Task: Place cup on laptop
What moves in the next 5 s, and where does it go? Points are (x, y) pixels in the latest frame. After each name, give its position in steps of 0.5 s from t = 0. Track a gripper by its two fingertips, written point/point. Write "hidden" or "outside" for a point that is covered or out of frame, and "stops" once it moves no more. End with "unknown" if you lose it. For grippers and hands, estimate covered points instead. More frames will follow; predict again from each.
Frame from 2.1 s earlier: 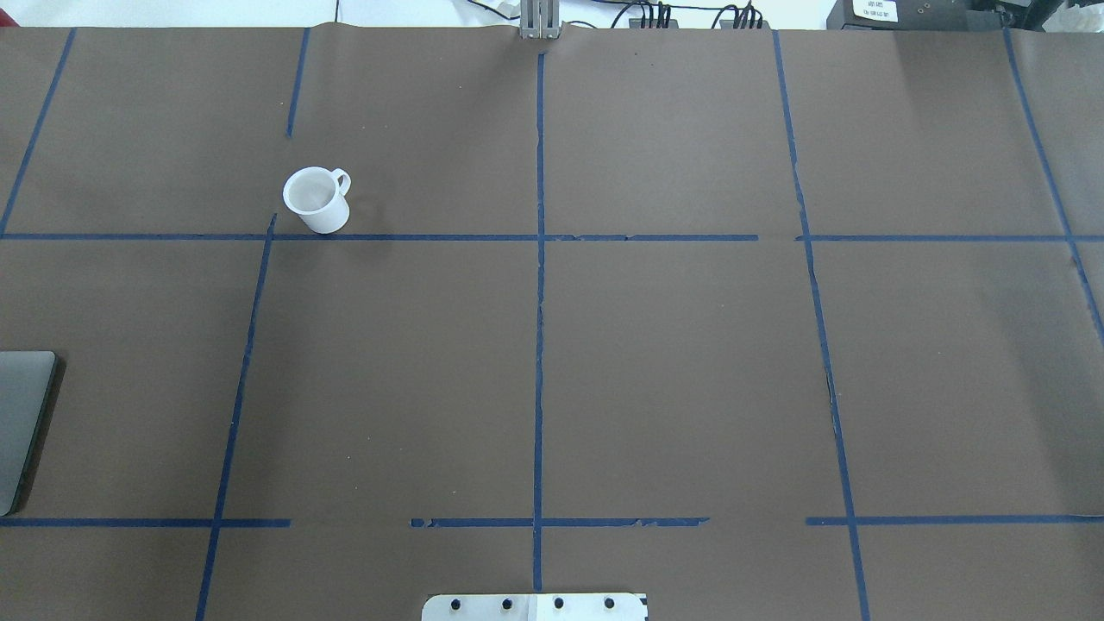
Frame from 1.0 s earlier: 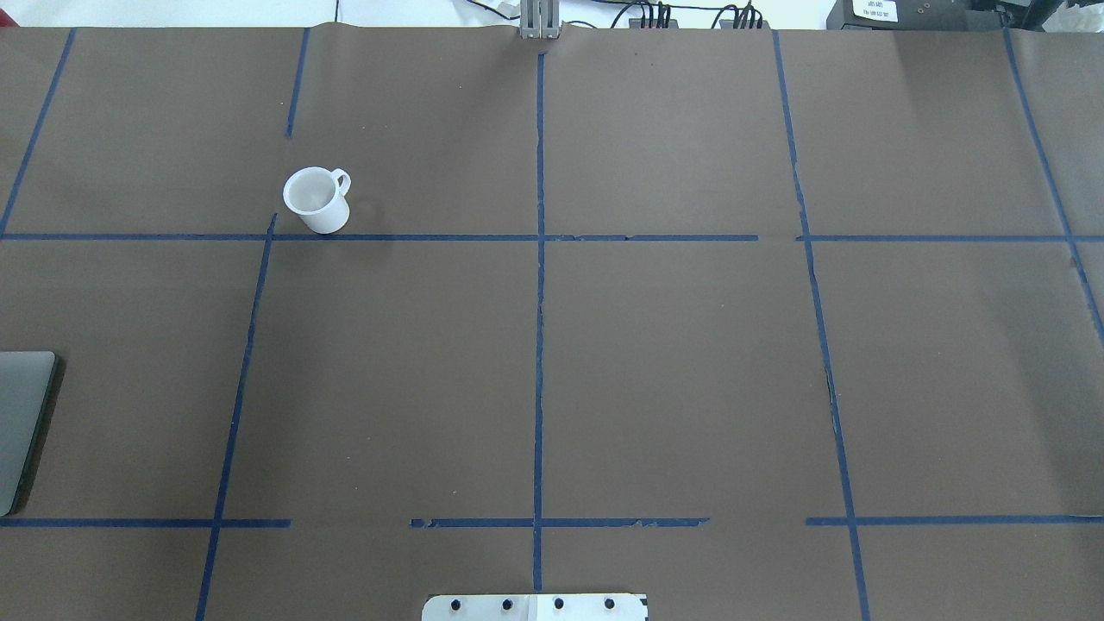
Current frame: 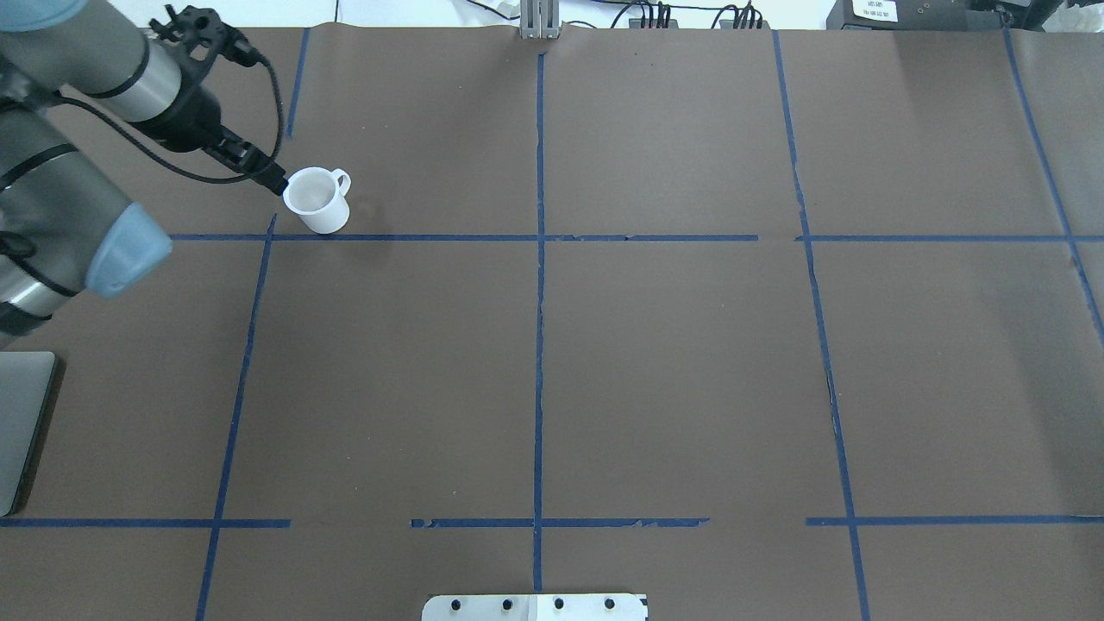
white cup with handle: (317, 198) (317, 198) (317, 198) (317, 198) (317, 198) (317, 198) (273, 181) (113, 246) hidden hidden hidden
black robot gripper: (279, 191)/(288, 178) (354, 158)/(366, 141) (368, 166)/(381, 148) (370, 182)/(384, 165) (360, 184)/(371, 172) (345, 183)/(352, 176) (303, 162)/(309, 155) (148, 223)/(155, 216) outside outside outside

